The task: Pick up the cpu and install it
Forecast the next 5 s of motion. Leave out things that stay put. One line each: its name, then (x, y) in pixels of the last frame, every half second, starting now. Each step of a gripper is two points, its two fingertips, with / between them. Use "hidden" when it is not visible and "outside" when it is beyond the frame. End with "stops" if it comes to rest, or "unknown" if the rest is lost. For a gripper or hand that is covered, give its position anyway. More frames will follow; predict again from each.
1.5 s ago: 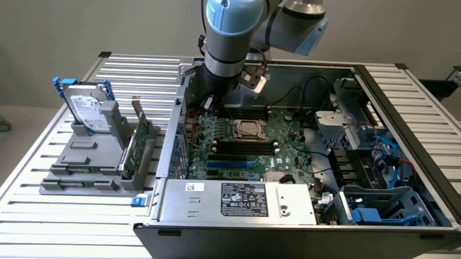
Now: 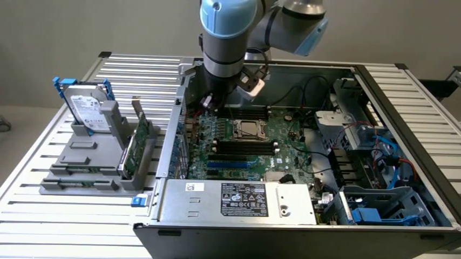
gripper: (220, 106)/(220, 106) (221, 105)/(221, 105) (223, 105)/(223, 105) (224, 104)/(224, 104) (224, 104)/(224, 104) (224, 104)/(224, 104) (224, 104)/(225, 104) (225, 105)/(225, 104) (226, 105)/(226, 105) (229, 105)/(229, 105) (232, 105)/(232, 105)

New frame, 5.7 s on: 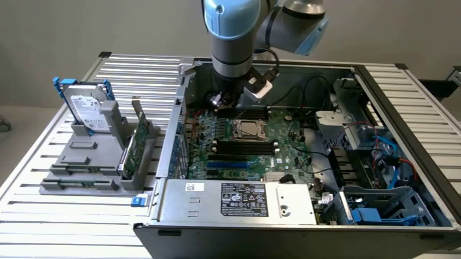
gripper: (233, 105)/(233, 105) (234, 106)/(235, 106) (235, 109)/(236, 109) (236, 111)/(236, 111) (237, 112)/(237, 112) (238, 112)/(238, 112) (239, 113)/(239, 113) (240, 114)/(240, 114) (242, 115)/(242, 115) stops

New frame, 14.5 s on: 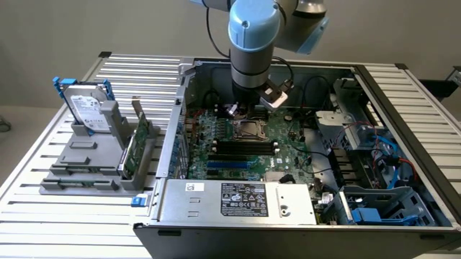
gripper: (247, 116)/(247, 116) (248, 116)/(249, 116) (249, 117)/(249, 117) (249, 118)/(249, 118) (249, 120)/(249, 119) (249, 117)/(249, 117) (248, 114)/(248, 114) (243, 113)/(243, 113) (238, 113)/(238, 113) stops

